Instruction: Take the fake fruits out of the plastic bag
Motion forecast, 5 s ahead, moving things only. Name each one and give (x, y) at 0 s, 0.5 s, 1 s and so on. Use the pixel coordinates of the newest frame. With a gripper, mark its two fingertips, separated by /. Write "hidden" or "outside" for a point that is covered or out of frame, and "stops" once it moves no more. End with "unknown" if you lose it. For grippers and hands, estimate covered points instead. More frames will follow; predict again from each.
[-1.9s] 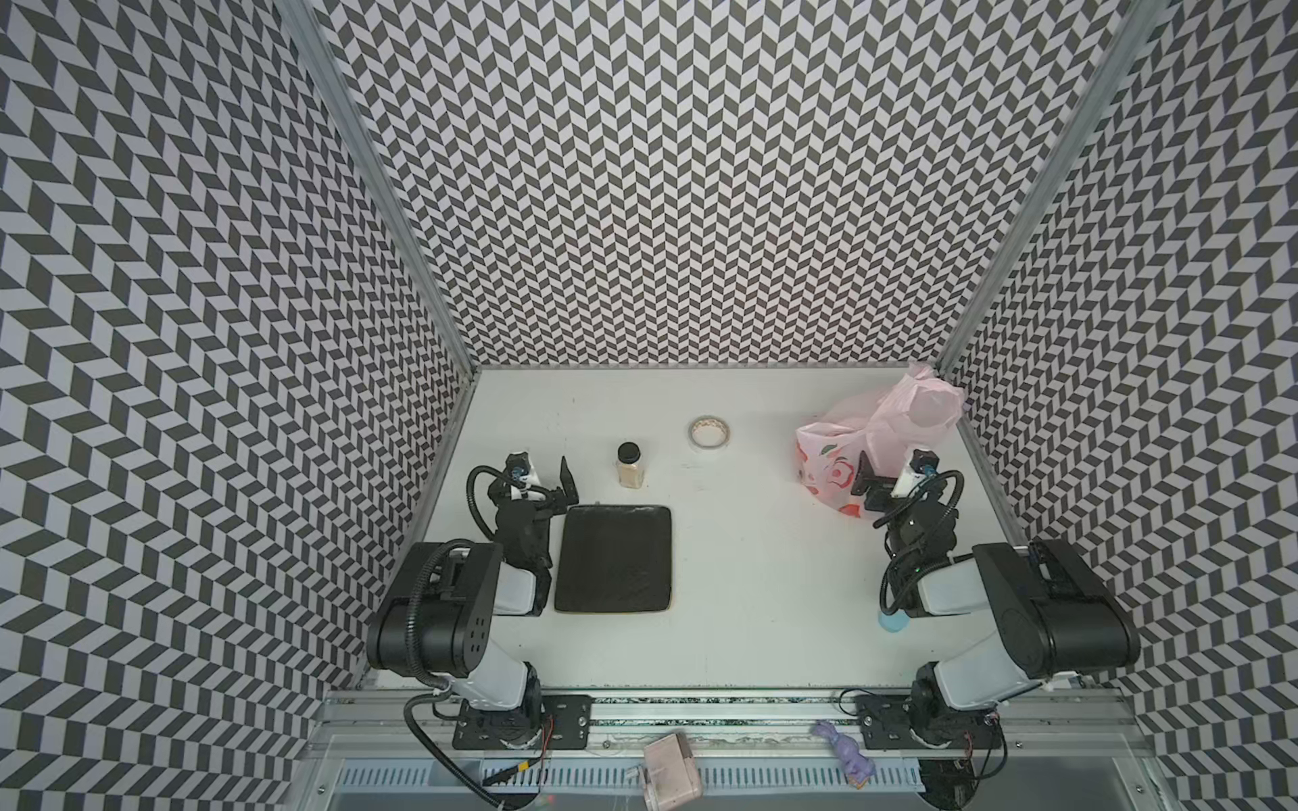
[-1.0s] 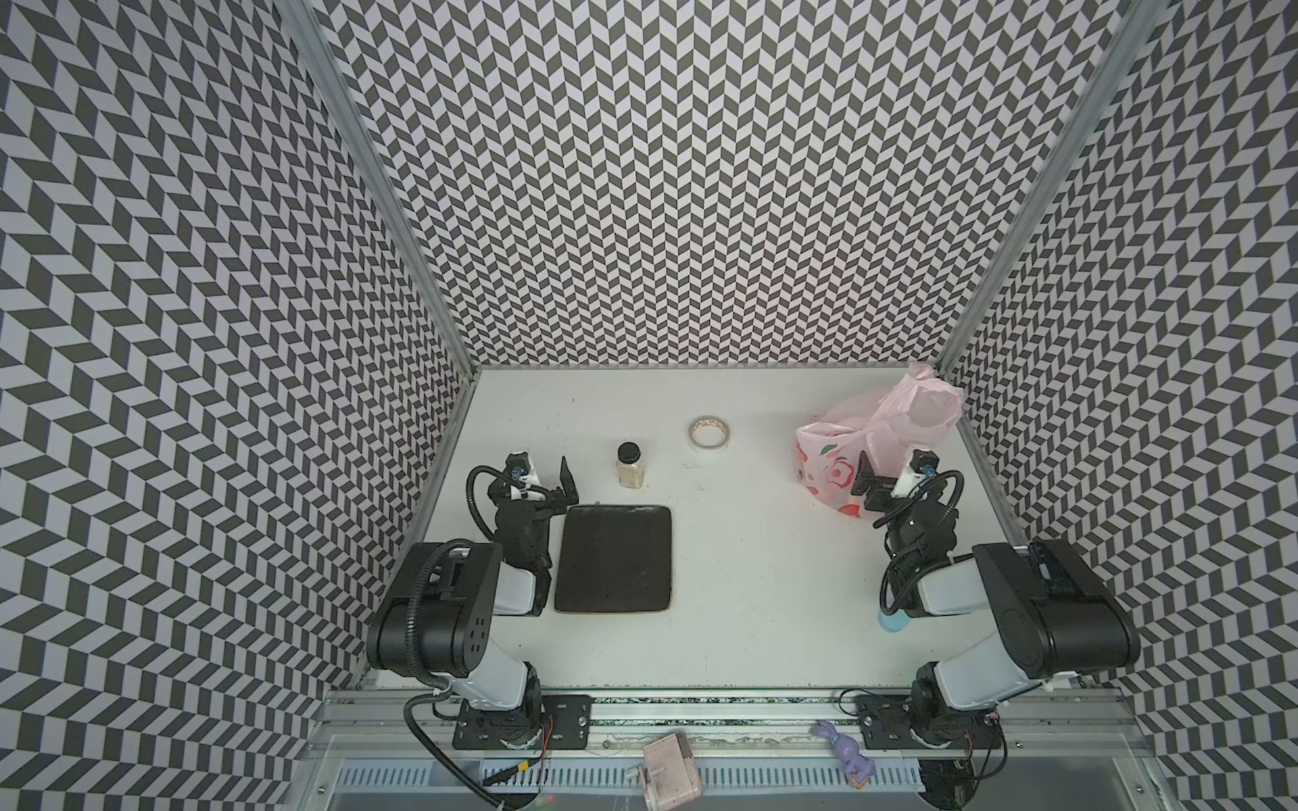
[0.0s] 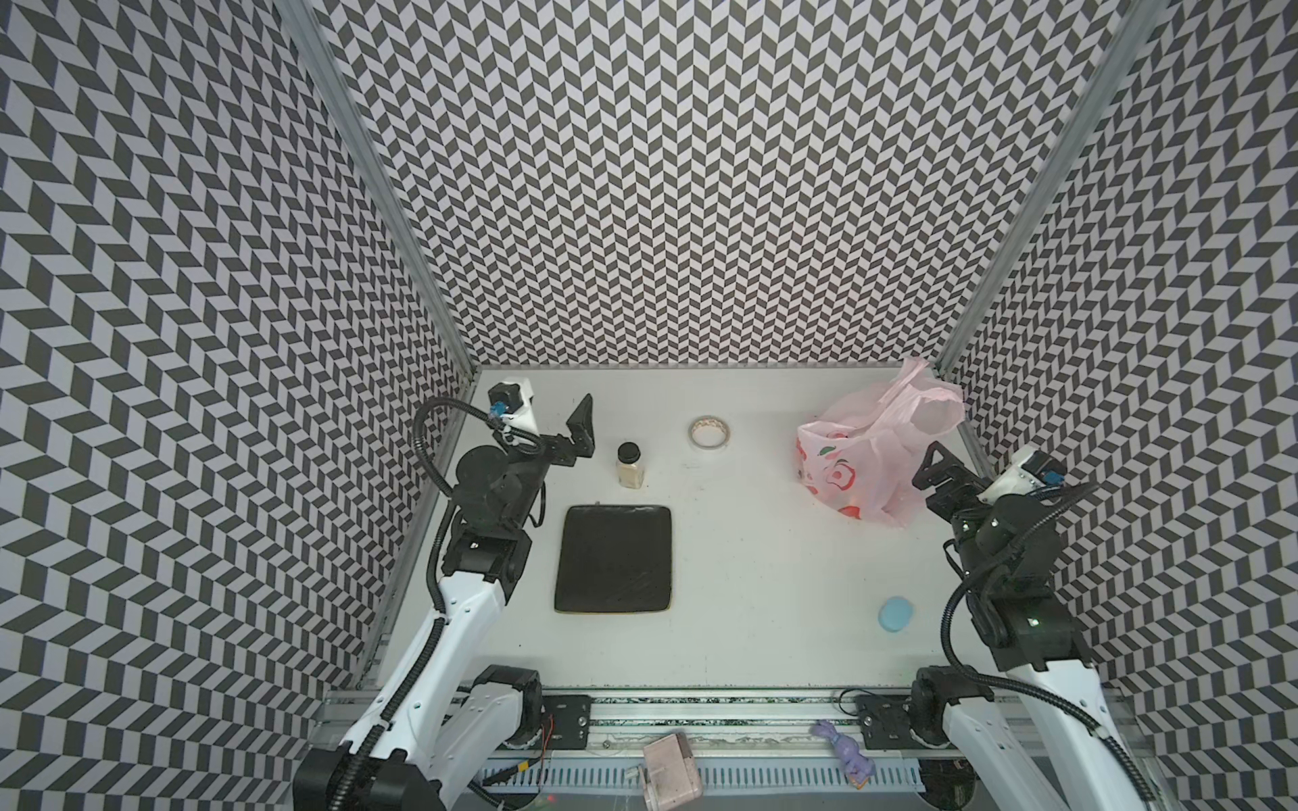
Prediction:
pink plastic bag: (874, 446) (871, 448) (869, 449) (867, 449) (866, 450) (833, 456) (800, 462) (767, 468) (756, 479) stops
left gripper: (533, 395)/(590, 393) (679, 397)/(722, 405) (752, 399)/(791, 412) (808, 400)/(845, 418) (864, 401)/(898, 424) (816, 396)/(841, 411) (768, 391)/(784, 398) (720, 385)/(726, 385) (698, 418)/(707, 418) (684, 442)/(692, 442) (672, 459)/(679, 461)
right gripper: (933, 442)/(973, 458) (909, 393)/(941, 389) (898, 427)/(926, 416) (889, 481)/(915, 468) (880, 535)/(905, 519) (875, 514)/(894, 501) (869, 492)/(883, 483) (864, 470)/(872, 464) (883, 474)/(889, 454) (913, 454)/(915, 420) (803, 466)/(813, 444)

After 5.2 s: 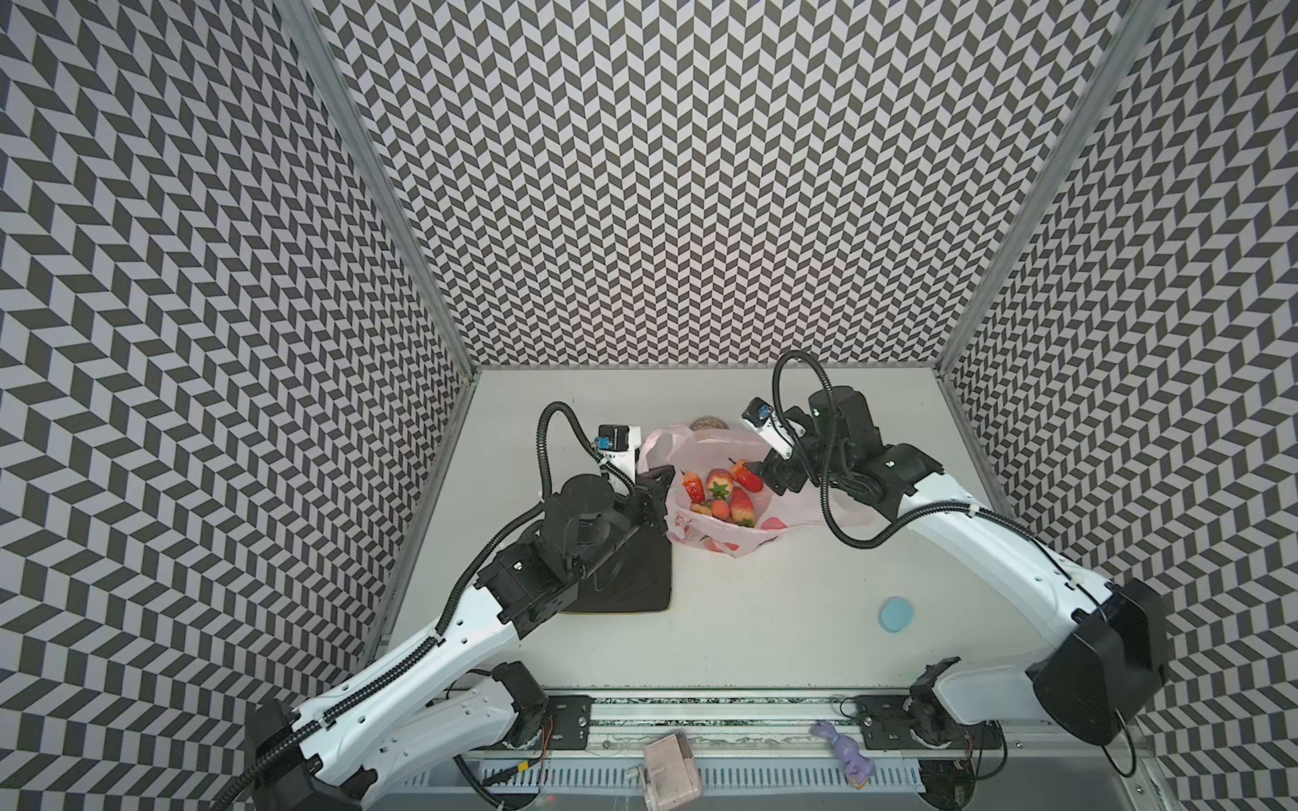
pink plastic bag: (750, 485) (750, 480) (752, 478) (756, 481) (752, 491) (757, 499) (761, 508) (765, 514) (767, 509) (767, 498) (767, 489)
small fake peach: (720, 511) (721, 510) (731, 514) (752, 527) (746, 529) hidden hidden hidden hidden hidden hidden
small fake peach: (700, 509) (702, 508) (720, 506) (760, 505) hidden hidden hidden hidden hidden hidden hidden
left gripper: (667, 466)/(673, 468) (672, 461)/(678, 463) (677, 464)/(683, 466) (681, 478)/(688, 481) (671, 499)/(677, 503) (670, 502)/(676, 507) (668, 506)/(675, 512) (667, 506)/(673, 512) (666, 497)/(673, 501) stops
right gripper: (759, 470)/(773, 454) (770, 444)/(780, 433) (781, 428)/(790, 421) (793, 430)/(803, 426) (734, 511)/(752, 483) (727, 515)/(743, 491) (720, 520)/(734, 498) (713, 521)/(725, 501) (709, 511)/(721, 486) stops

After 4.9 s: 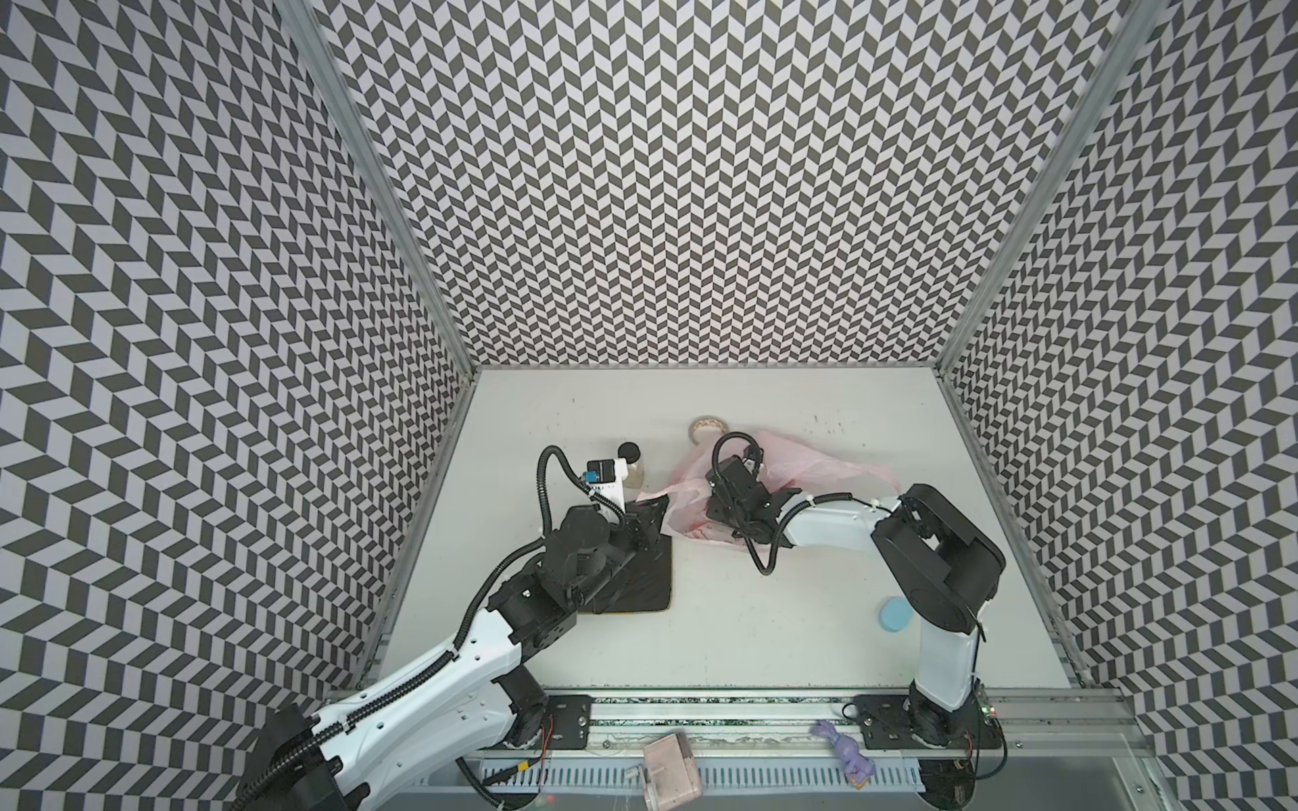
large red-yellow fake strawberry: hidden hidden (736, 501) (671, 584) (635, 564) stops
left gripper: (663, 495)/(669, 499) (664, 493)/(670, 497) (665, 491)/(671, 495) (645, 476)/(651, 481) (637, 466)/(643, 470) (638, 466)/(644, 470) (638, 466)/(644, 470) (642, 470)/(648, 475) (659, 491)/(665, 495) (669, 506)/(675, 510) (669, 503)/(675, 507)
right gripper: (706, 505)/(718, 478) (712, 506)/(730, 486) (718, 507)/(742, 493) (663, 600)/(679, 570) (629, 580)/(641, 549) (648, 571)/(666, 543) (666, 562)/(690, 536) (688, 556)/(715, 531) (721, 556)/(739, 528) (727, 534)/(743, 511) (730, 514)/(742, 490)

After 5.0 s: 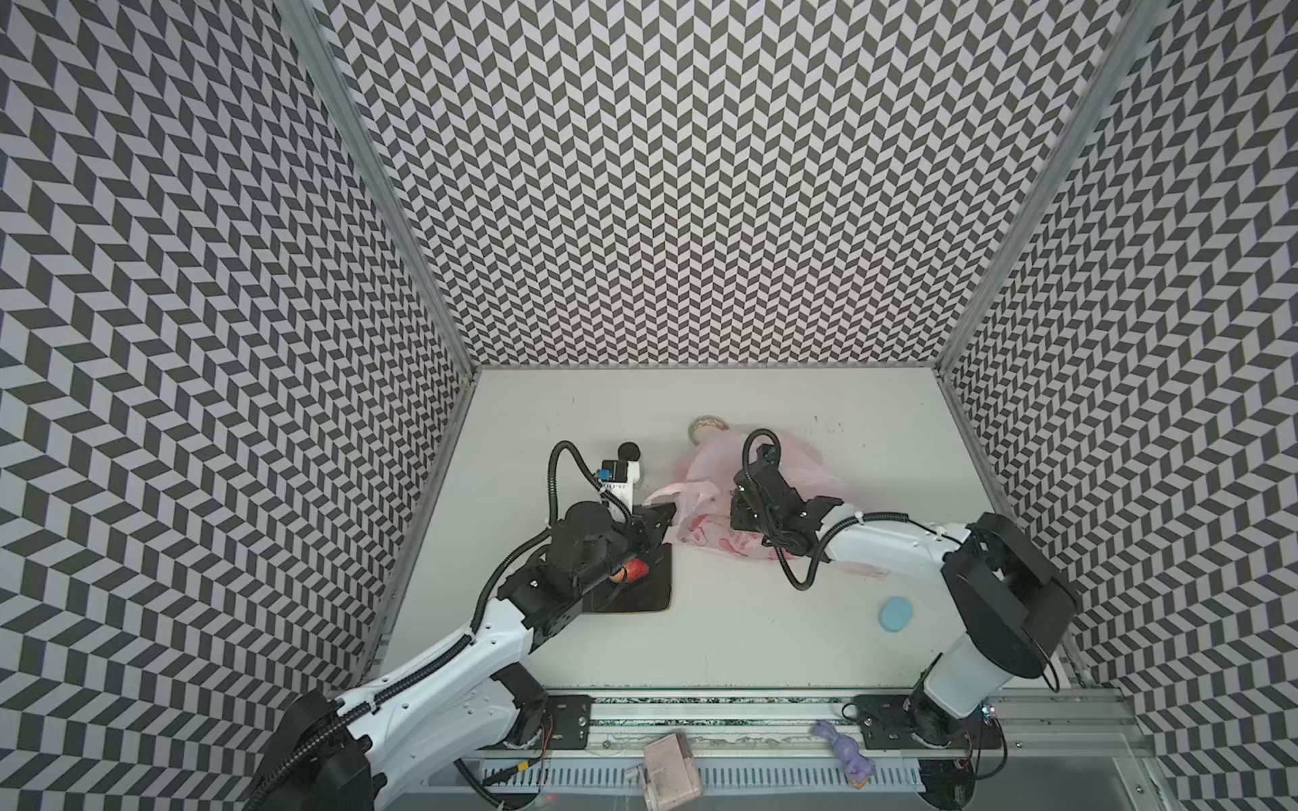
large red-yellow fake strawberry: (627, 568) (627, 568) (627, 568) (627, 568) (627, 568) hidden (635, 554) stops
small fake peach: hidden hidden hidden hidden (691, 561) (628, 583) (601, 583) stops
left gripper: (669, 503)/(675, 507) (671, 501)/(677, 505) (671, 501)/(677, 505) (665, 494)/(671, 498) (655, 484)/(661, 488) (646, 469)/(652, 473) (639, 464)/(645, 468) (636, 462)/(642, 466) (635, 459)/(641, 463) (638, 459)/(644, 463) (651, 477)/(657, 481)
right gripper: (730, 513)/(742, 489) (726, 515)/(736, 489) (732, 509)/(742, 486) (711, 528)/(725, 508) (674, 560)/(694, 543) (616, 590)/(633, 569) (592, 592)/(608, 571) (596, 595)/(616, 571) (605, 605)/(631, 575) (690, 539)/(714, 521) (730, 504)/(750, 491)

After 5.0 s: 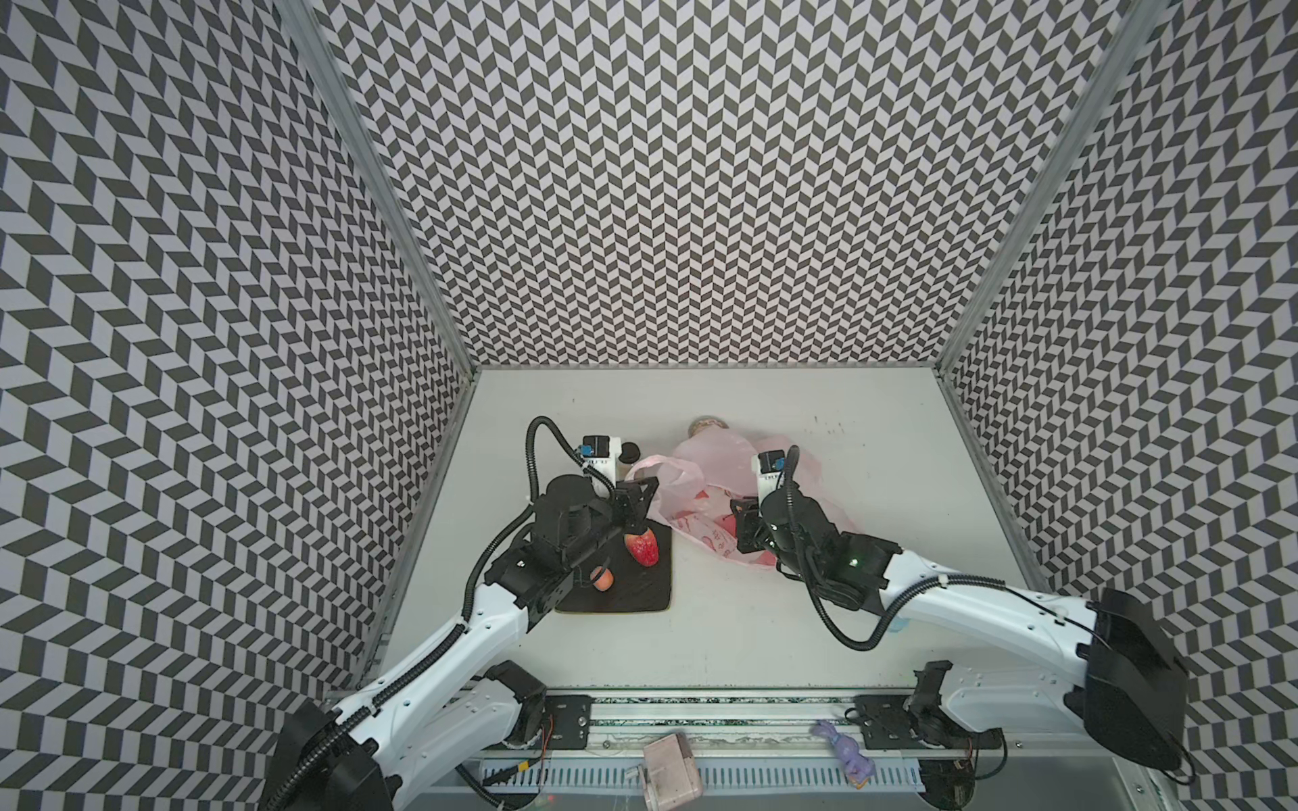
right gripper: (730, 503)/(750, 491) (722, 519)/(740, 503) (718, 499)/(730, 476) (711, 488)/(723, 468) (714, 486)/(723, 466) (726, 486)/(736, 468) (716, 501)/(733, 487) (724, 510)/(741, 496) (720, 501)/(733, 481) stops

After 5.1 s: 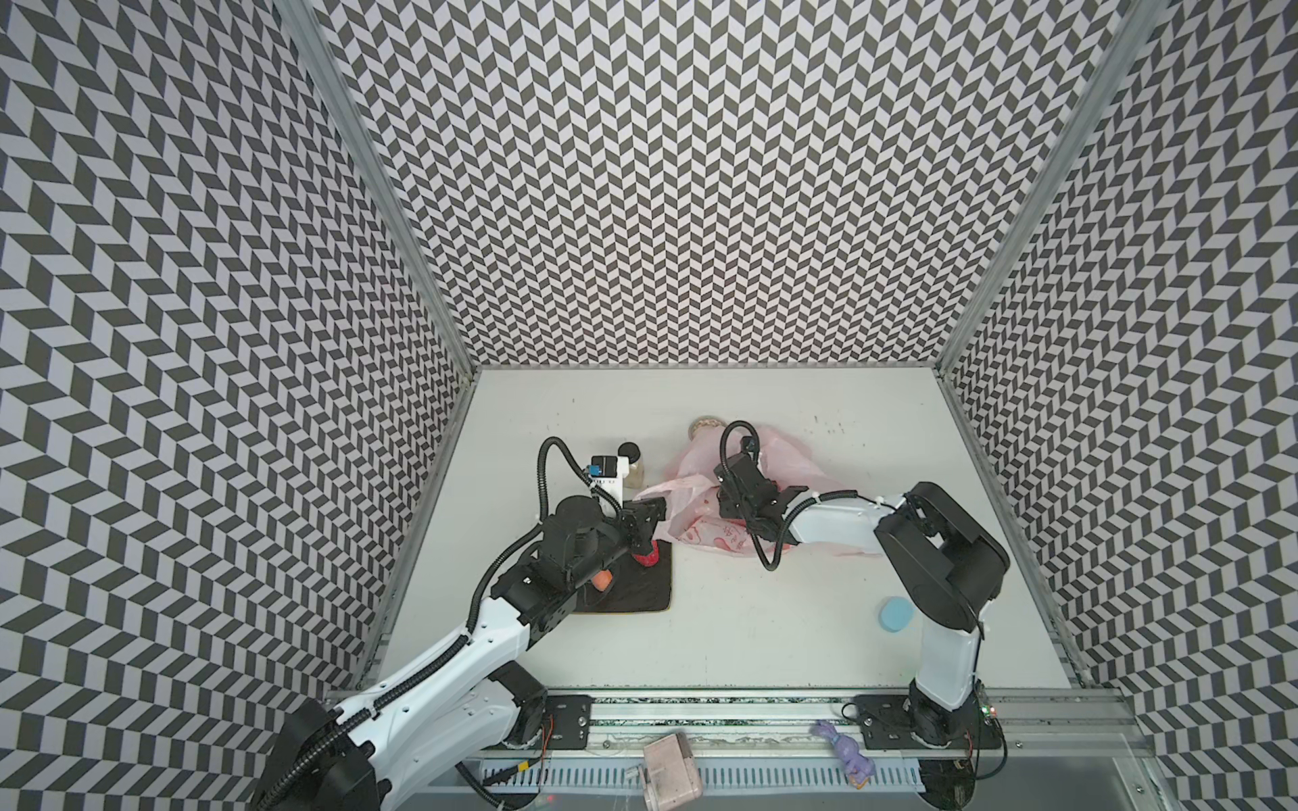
small fake peach: hidden hidden hidden (705, 569) (651, 600) hidden (637, 582) stops
right gripper: (718, 497)/(728, 476) (722, 503)/(738, 493) (722, 535)/(742, 520) (686, 581)/(707, 559) (639, 609)/(655, 585) (631, 596)/(647, 571) (644, 588)/(665, 558) (702, 520)/(722, 502) (734, 477)/(752, 464) stops

